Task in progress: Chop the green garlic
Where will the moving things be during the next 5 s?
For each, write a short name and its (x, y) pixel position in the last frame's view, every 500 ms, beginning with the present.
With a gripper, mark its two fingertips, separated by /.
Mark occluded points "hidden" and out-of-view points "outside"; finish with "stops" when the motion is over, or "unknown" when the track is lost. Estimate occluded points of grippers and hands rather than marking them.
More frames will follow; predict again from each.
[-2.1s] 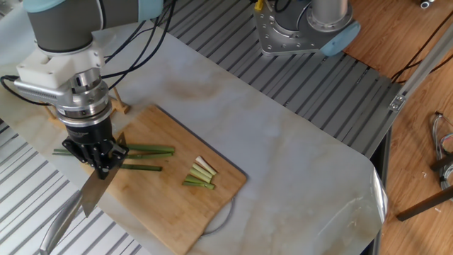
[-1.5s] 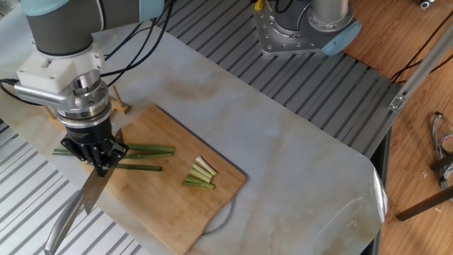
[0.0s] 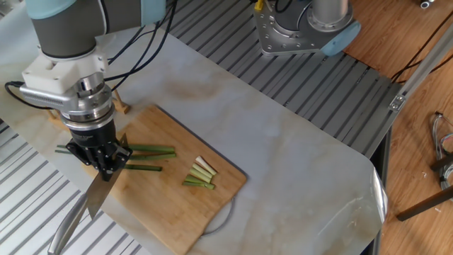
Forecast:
steel kitchen knife: (92, 196) (91, 194) (88, 194) (88, 200) (88, 208) (91, 216) (94, 218) (97, 218) (103, 215) (100, 216) (86, 218)
gripper: (108, 176)/(108, 176) (107, 175)/(107, 175) (106, 174)/(105, 174) (104, 175)/(103, 175) (104, 186)/(103, 186) (104, 198)/(104, 198) (107, 202)/(106, 202) (111, 198)/(111, 198) (119, 194)/(118, 194) (117, 194)/(117, 194) (105, 199)/(104, 199)

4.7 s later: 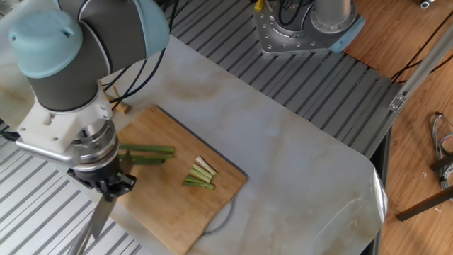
steel kitchen knife: (97, 217) (79, 218) (68, 217) (59, 216) (59, 214) (66, 212) (71, 210) (72, 210) (76, 210) (74, 210) (88, 203)
short dark green garlic stalk: (127, 162) (127, 162) (127, 162) (127, 162) (127, 162) (129, 162) (133, 161) (134, 161) stops
gripper: (112, 196)/(112, 196) (96, 200)/(96, 200) (77, 197)/(77, 197) (66, 195)/(65, 195) (69, 195)/(68, 194) (76, 192)/(75, 192) (82, 190)/(81, 190) (82, 190)/(81, 190) (86, 189)/(85, 189) (83, 190)/(83, 190) (91, 184)/(91, 183)

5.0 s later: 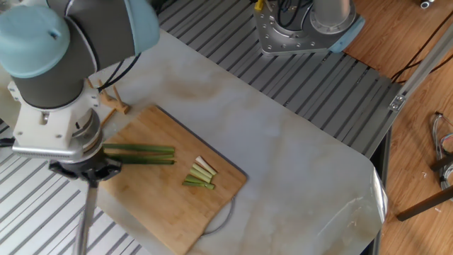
steel kitchen knife: (88, 203) (109, 188) (127, 174) (131, 172) (131, 174) (131, 177) (131, 178) (132, 179) stops
gripper: (95, 182)/(95, 182) (116, 166)/(115, 166) (134, 150)/(133, 150) (139, 149)/(138, 149) (137, 152)/(137, 152) (137, 156)/(136, 156) (137, 158)/(136, 158) (138, 158)/(138, 158) stops

